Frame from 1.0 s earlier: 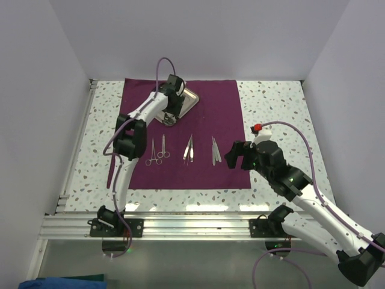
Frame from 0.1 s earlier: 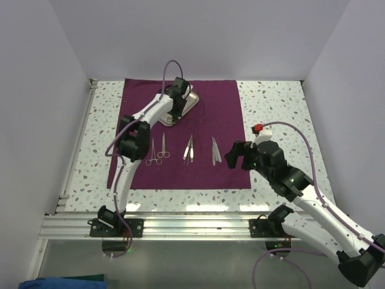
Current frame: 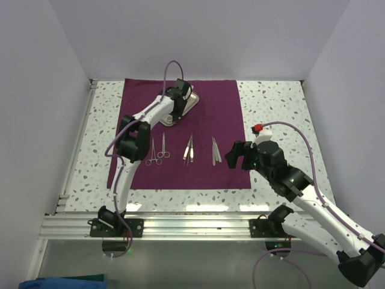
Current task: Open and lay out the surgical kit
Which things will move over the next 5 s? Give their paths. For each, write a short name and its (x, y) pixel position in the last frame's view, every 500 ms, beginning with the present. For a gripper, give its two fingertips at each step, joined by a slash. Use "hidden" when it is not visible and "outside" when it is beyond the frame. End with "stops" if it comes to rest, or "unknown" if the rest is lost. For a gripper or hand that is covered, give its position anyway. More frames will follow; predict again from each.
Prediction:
steel ring-handled scissors: (173, 114) (176, 111) hidden hidden (176, 114) (177, 115) (178, 115) (179, 116) (178, 115) (165, 120) (156, 138)
robot's left gripper: (176, 118)/(176, 118) (179, 111)/(179, 111) (166, 127)/(167, 127) (173, 112)/(188, 118) (172, 108)/(186, 114) (175, 116)/(186, 120) (180, 118)/(183, 119) (184, 118)/(185, 118) (186, 115)/(186, 115) (166, 111)/(166, 111) (147, 141)/(147, 141)

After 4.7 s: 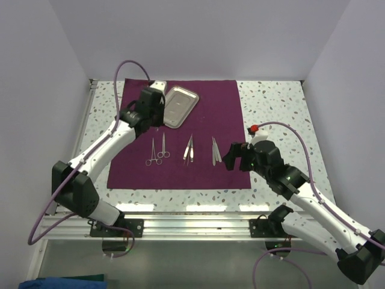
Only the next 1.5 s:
steel ring-handled scissors: (157, 123) (156, 147) (158, 152) (158, 152)
robot's left gripper: (159, 119)/(159, 119) (150, 146)/(150, 146) (146, 144)/(161, 146) (142, 133)/(158, 134)

